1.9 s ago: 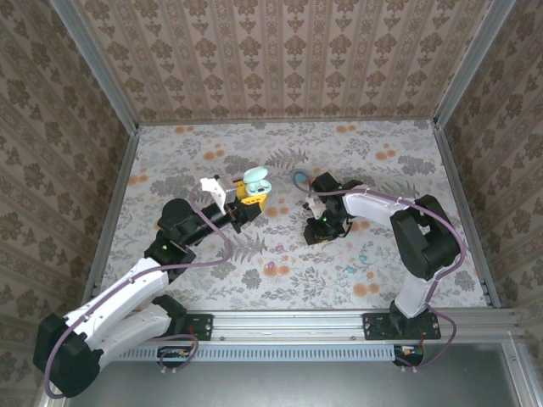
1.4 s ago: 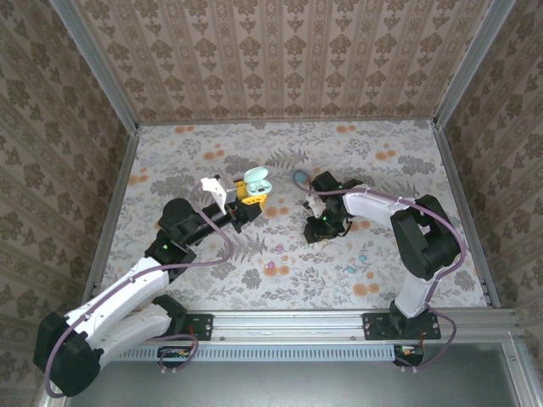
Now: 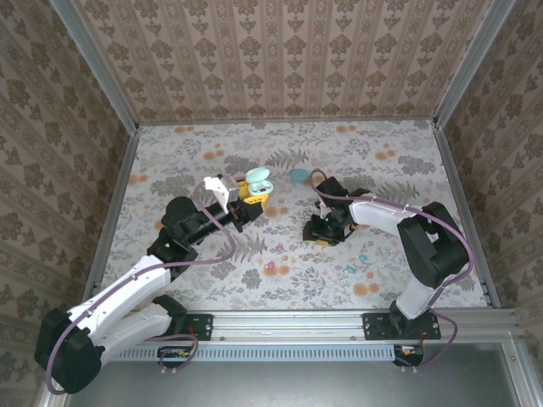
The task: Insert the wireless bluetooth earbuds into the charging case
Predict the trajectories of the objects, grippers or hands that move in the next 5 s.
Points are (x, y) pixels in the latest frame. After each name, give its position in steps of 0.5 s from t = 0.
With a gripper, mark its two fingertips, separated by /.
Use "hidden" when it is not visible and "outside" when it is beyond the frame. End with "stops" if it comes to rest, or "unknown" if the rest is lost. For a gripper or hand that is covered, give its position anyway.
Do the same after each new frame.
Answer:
robot's right gripper: (306, 240)/(318, 243) (301, 242)/(312, 244) (304, 239)/(312, 240) (309, 237)/(315, 237) (327, 241)/(338, 242) (327, 243)/(339, 246) (324, 237)/(334, 240) (317, 229)/(328, 231) (321, 234)/(330, 237) (318, 233)/(324, 236) (318, 235)/(325, 237)

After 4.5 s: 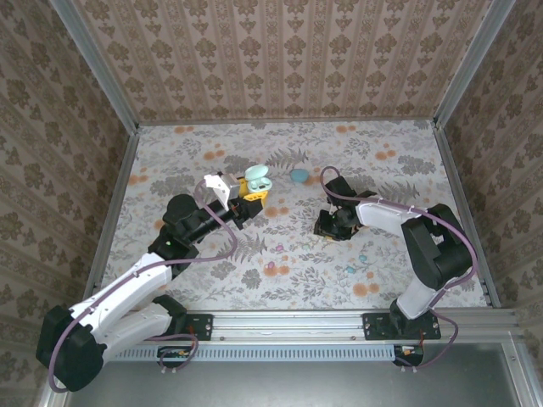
mint green charging case: (258, 179) (259, 179) (258, 179) (257, 178) (256, 177) (254, 177) (236, 169) (227, 165) (231, 167) (270, 176) (279, 177)
mint green earbud: hidden hidden hidden (326, 233) (326, 235) (328, 234) (330, 218) hidden (334, 215) hidden hidden
robot's left gripper: (258, 183)/(265, 191) (259, 183)/(266, 191) (259, 183)/(266, 191) (257, 181)/(264, 189) (256, 180)/(263, 188) (255, 180)/(262, 188) (237, 172)/(245, 179) (225, 167)/(234, 173) (231, 171)/(239, 177) (269, 180)/(275, 188) (279, 182)/(284, 190)
robot's right gripper: (318, 233)/(324, 236) (318, 235)/(325, 237) (323, 235)/(328, 236) (326, 234)/(331, 234) (324, 237)/(331, 238) (331, 236)/(334, 236) (336, 213)/(340, 211) (336, 212)/(340, 209) (340, 205)/(344, 203) (311, 189)/(316, 187) (297, 182)/(301, 180)

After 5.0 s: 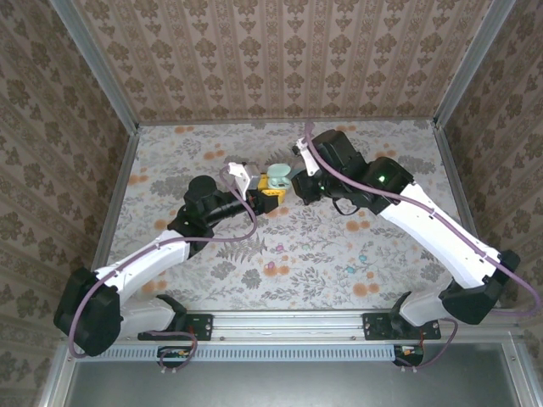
mint green charging case: (279, 177) (280, 178) (280, 178) (279, 177) (278, 176) (277, 175) (269, 175) (254, 178) stops
mint green earbud: hidden hidden hidden hidden hidden hidden (265, 181) (251, 184) stops
robot's left gripper: (279, 182)/(284, 191) (280, 183)/(285, 192) (281, 183)/(286, 192) (280, 181)/(285, 190) (279, 180)/(284, 189) (279, 180)/(284, 189) (267, 179)/(274, 188) (254, 181)/(261, 190) stops
robot's right gripper: (296, 182)/(301, 180) (292, 177)/(297, 175) (288, 175)/(292, 173) (285, 176)/(289, 174) (282, 177)/(289, 174) (277, 181)/(289, 175) (323, 176)/(336, 176) (309, 235)/(319, 236) (294, 241)/(305, 238) (298, 247)/(308, 243) (302, 252)/(311, 248)

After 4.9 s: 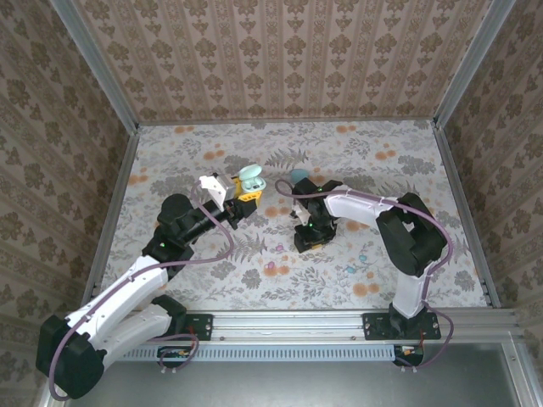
robot's right gripper: (302, 251)/(311, 248) (303, 251)/(313, 248) (299, 255)/(309, 254) (298, 252)/(308, 251) (302, 244)/(311, 242) (302, 246)/(310, 245) (303, 248)/(311, 247) (302, 247)/(311, 248) (304, 249)/(312, 251) (306, 250)/(312, 250) (308, 242)/(314, 242)

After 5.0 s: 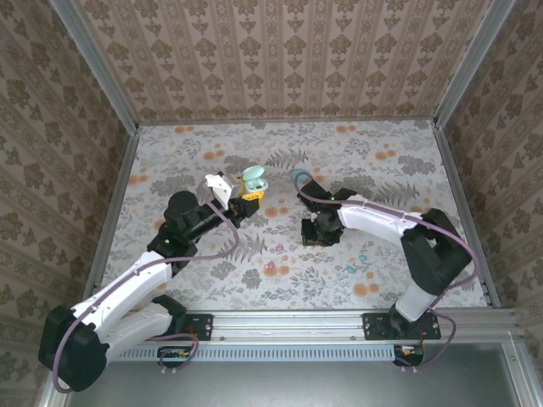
mint green charging case: (255, 180) (275, 187) (287, 189) (290, 188) hidden hidden hidden hidden hidden hidden hidden
mint green earbud: (251, 186) (271, 192) (284, 194) hidden hidden hidden hidden hidden hidden hidden hidden
robot's left gripper: (254, 183)/(262, 191) (270, 194)/(276, 202) (286, 192)/(292, 201) (290, 190)/(296, 200) (291, 189)/(297, 198) stops
robot's right gripper: (308, 243)/(314, 244) (309, 203)/(315, 203) (301, 194)/(307, 195) (292, 194)/(299, 194) (291, 189)/(297, 189) (289, 190)/(295, 190) stops

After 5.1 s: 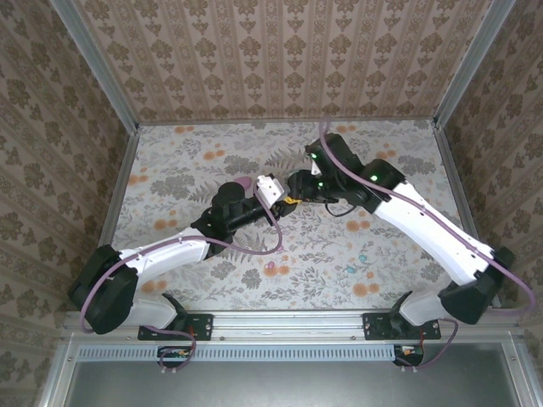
mint green charging case: hidden (297, 183) (297, 186) (294, 183) (291, 181) (303, 181) (337, 185) (358, 191) (361, 201) stops
robot's left gripper: (293, 186)/(299, 195) (295, 184)/(301, 194) (296, 187)/(301, 197) (292, 182)/(298, 192) (291, 178)/(297, 187) (291, 175)/(296, 185) (284, 171)/(300, 197) (258, 177)/(279, 198) (255, 177)/(277, 196) (255, 177)/(277, 196) (247, 174)/(271, 193)
robot's right gripper: (290, 189)/(303, 190) (314, 173)/(327, 176) (294, 165)/(308, 171) (295, 180)/(307, 188) (290, 176)/(294, 186) (290, 176)/(291, 183) (318, 166)/(319, 172) (362, 195)/(365, 202) (359, 198)/(362, 204) (362, 201)/(369, 213) (347, 182)/(360, 189)

